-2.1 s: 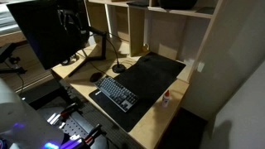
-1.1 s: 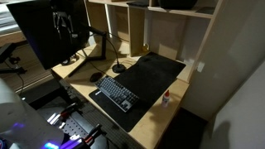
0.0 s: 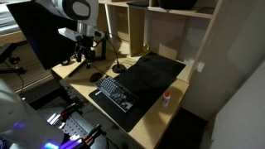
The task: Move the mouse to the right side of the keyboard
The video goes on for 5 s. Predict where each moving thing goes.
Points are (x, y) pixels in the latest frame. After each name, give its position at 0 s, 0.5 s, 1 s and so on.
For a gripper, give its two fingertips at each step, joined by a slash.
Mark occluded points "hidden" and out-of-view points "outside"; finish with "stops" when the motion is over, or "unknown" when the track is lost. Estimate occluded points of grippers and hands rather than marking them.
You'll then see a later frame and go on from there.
gripper: (89, 68)/(80, 62) (95, 63)/(86, 57) (97, 62)/(87, 56) (96, 71)/(87, 67) (96, 72)/(87, 68) (97, 74)/(88, 71) (96, 81)/(87, 78) (96, 75)/(87, 72) (97, 70)/(87, 67) (100, 74)/(91, 72) (100, 77)/(92, 75)

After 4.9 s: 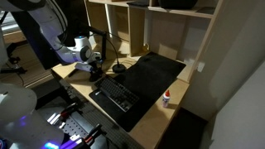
black computer mouse: (96, 77) (95, 77) (94, 73) (100, 71) (104, 71) (117, 81) (130, 96) (133, 103) (135, 106) (134, 106) (132, 106)
gripper: (100, 77)/(92, 75) (99, 77)/(93, 75) (98, 74)/(92, 72) (105, 70)/(99, 68) (112, 72)/(106, 67) (125, 83)/(120, 77) (139, 103)/(137, 94) (141, 107)/(137, 98) (142, 111)/(137, 103) (139, 113)/(134, 105) (139, 114)/(134, 105)

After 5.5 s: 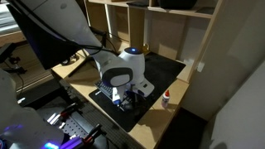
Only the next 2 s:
black computer mouse: (130, 106) (133, 106) (144, 111) (153, 121) (151, 121)
gripper: (136, 114)/(135, 105) (136, 114)/(134, 104) (156, 116)/(149, 108) (162, 125)/(155, 117) (153, 126)/(148, 117)

